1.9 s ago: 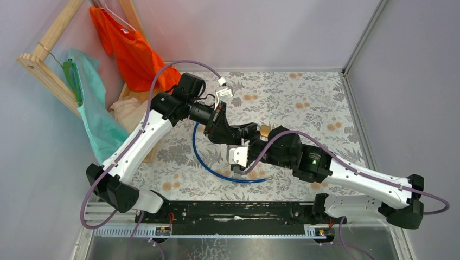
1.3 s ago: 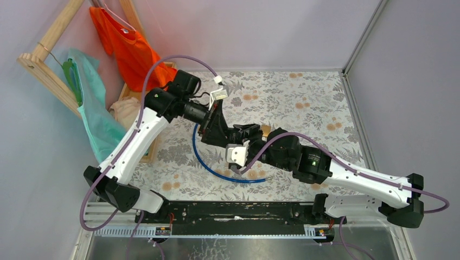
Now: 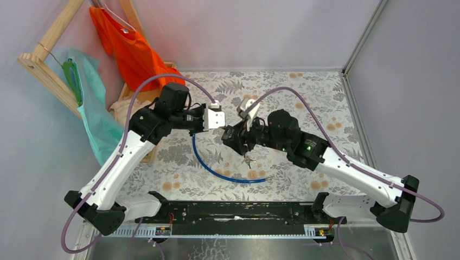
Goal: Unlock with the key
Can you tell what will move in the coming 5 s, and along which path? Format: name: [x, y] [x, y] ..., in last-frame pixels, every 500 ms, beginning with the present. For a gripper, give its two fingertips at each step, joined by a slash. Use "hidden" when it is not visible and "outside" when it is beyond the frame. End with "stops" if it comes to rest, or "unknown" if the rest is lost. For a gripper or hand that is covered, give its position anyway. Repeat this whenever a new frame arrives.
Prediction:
black padlock: [231, 136] [243, 131] [247, 130] [235, 134] [229, 136] stops
robot's left gripper: [216, 123]/[216, 125] [204, 103]/[209, 126] [197, 99]/[209, 117] [197, 103]/[210, 121] [197, 109]/[209, 127] [195, 110]/[208, 127] [194, 115]/[206, 131] [195, 118]/[206, 133] [195, 119]/[206, 134] [199, 123]/[210, 139] [219, 143]/[223, 156]
robot's right gripper: [224, 141]/[233, 127] [240, 123]/[250, 123] [241, 128]/[253, 127] [223, 136]/[234, 133] [220, 134]/[237, 131] [238, 146]/[253, 142] [244, 161]/[254, 157] [243, 156]/[247, 154] [245, 157]/[248, 155] [245, 154]/[245, 154] [235, 148]/[235, 148]

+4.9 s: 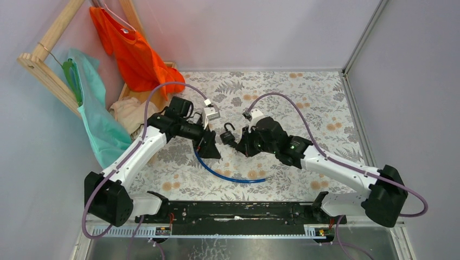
robot's left gripper: [216, 143]/[222, 156] [228, 149]/[227, 159] [227, 154]/[226, 158] [226, 154]/[226, 154] [226, 151]/[226, 151] [224, 153]/[224, 153] [223, 153]/[223, 153] [222, 154]/[221, 159] [223, 154]/[222, 159] [223, 155]/[223, 155] [219, 148]/[219, 148]
robot's right gripper: [237, 148]/[237, 148] [225, 144]/[225, 144] [225, 141]/[225, 141] [226, 140]/[226, 140] [229, 140]/[229, 140] [223, 148]/[230, 142] [224, 147]/[224, 147] stops

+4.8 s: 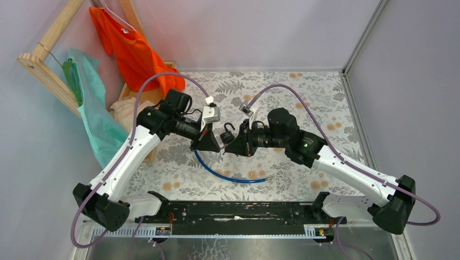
small silver keys: [222, 151] [221, 152] [221, 154] [222, 153] [222, 149] [221, 139] [221, 139] [221, 138] [225, 136] [246, 125] [268, 130]
robot's left gripper: [221, 150]/[221, 150] [220, 149]/[220, 150] [221, 146]/[220, 158] [221, 152]/[221, 152] [215, 141]/[215, 141] [217, 134]/[217, 134] [219, 131]/[219, 131] [220, 131]/[220, 131] [221, 127]/[221, 127] [231, 110]/[225, 128] [241, 120]/[237, 132]
robot's right gripper: [226, 149]/[226, 148] [226, 150]/[226, 150] [225, 153]/[225, 153] [224, 153]/[226, 150] [224, 146]/[231, 139] [223, 139]/[225, 137] [222, 139]/[222, 139] [221, 135]/[221, 135] [222, 134]/[222, 134] [248, 123]/[248, 123] [278, 132]/[278, 132]

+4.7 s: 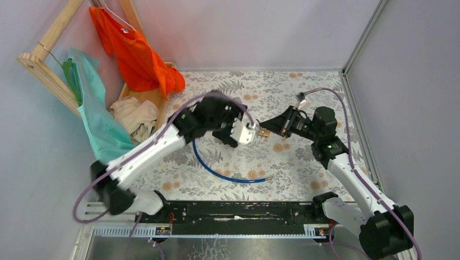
small silver keys: [259, 126] [272, 133] [282, 137] [284, 137] stops
robot's left gripper: [236, 107]/[231, 128] [241, 131]/[237, 140] [245, 132]/[241, 140] [249, 127]/[245, 133] [247, 132]/[246, 133] [246, 141]/[246, 141] [227, 150]/[227, 150] [217, 165]/[217, 172] [225, 168]/[226, 174] [223, 169]/[224, 173] [217, 165]/[220, 174]
robot's right gripper: [261, 124]/[261, 124] [281, 135]/[281, 135] [283, 136]/[283, 136] [285, 137]/[285, 137] [287, 135]/[287, 135] stops

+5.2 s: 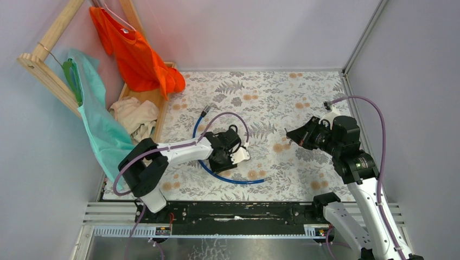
brass padlock: hidden [232, 159] [232, 159] [232, 159] [229, 160] hidden [212, 158] [209, 157] stops
robot's left gripper: [216, 166]/[218, 173] [216, 153]/[214, 162] [217, 157]/[214, 165] [216, 157]/[214, 162] [215, 165]/[215, 165] [215, 158]/[215, 158] [210, 156]/[210, 156] [211, 153]/[211, 153] [212, 150]/[212, 154] [213, 151]/[213, 162] [210, 155]/[210, 162]

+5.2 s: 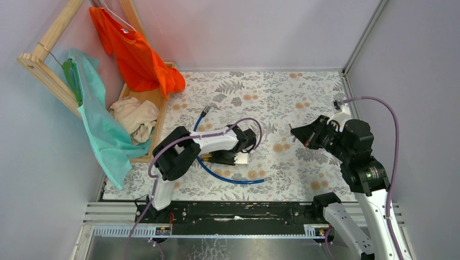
brass padlock: [208, 157] [206, 155] [205, 155] [204, 154] [203, 154] [203, 154] [208, 141] [217, 129] [231, 139] [235, 148] [236, 149]
small silver keys: [292, 132] [292, 132] [292, 131] [292, 131] [292, 131] [293, 131] [285, 128] [272, 128] [250, 146] [249, 154] [250, 156]
robot's left gripper: [209, 155]/[208, 161] [203, 155]/[203, 159] [202, 156]/[202, 158] [201, 154]/[201, 163] [203, 154]/[203, 158] [200, 154]/[200, 158] [201, 151]/[201, 153] [219, 130]/[219, 132] [231, 140]/[230, 143] [237, 151]/[236, 153] [238, 152]/[237, 154]
robot's right gripper: [293, 130]/[293, 130] [292, 129]/[292, 129] [293, 129]/[293, 129] [293, 129]/[293, 129] [293, 129]/[293, 129] [293, 129]/[293, 129] [293, 129]/[293, 129] [273, 125]/[273, 125] [252, 143]/[252, 143] [251, 154]/[251, 154] [254, 155]/[254, 155]

